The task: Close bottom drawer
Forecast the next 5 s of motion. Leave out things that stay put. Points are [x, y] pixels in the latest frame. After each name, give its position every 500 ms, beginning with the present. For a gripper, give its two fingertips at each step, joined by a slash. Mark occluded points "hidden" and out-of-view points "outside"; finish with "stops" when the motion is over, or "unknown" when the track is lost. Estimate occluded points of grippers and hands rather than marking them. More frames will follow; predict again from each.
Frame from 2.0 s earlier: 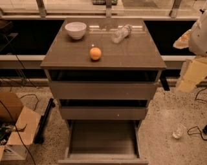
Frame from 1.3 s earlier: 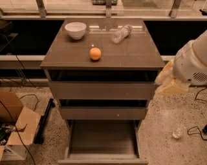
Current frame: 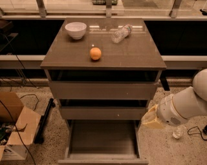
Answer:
gripper with yellow fingers: [142, 120]/[142, 123] [138, 131]/[138, 135] [134, 143]/[135, 146] [132, 148]/[133, 150] [131, 152]/[131, 154] [128, 155]/[129, 158] [124, 157]/[125, 160] [125, 158]/[125, 162] [126, 160]/[126, 164] [125, 161]/[126, 164] [125, 163]/[126, 164]

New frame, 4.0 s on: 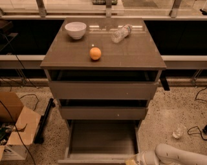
grey drawer: [103, 143] [103, 143] [103, 142] [103, 141] [103, 139] [103, 137] [103, 136] [103, 135] [103, 131] [103, 129] [103, 127]
gripper with yellow fingers: [126, 160]/[126, 164] [125, 161]/[126, 164] [125, 163]/[126, 164] [125, 164]/[126, 164] [124, 163]/[125, 164] [122, 160]/[123, 163] [120, 158]/[121, 160] [116, 153]/[117, 155] [114, 148]/[115, 150] [113, 142]/[114, 145] [112, 141]/[113, 143]

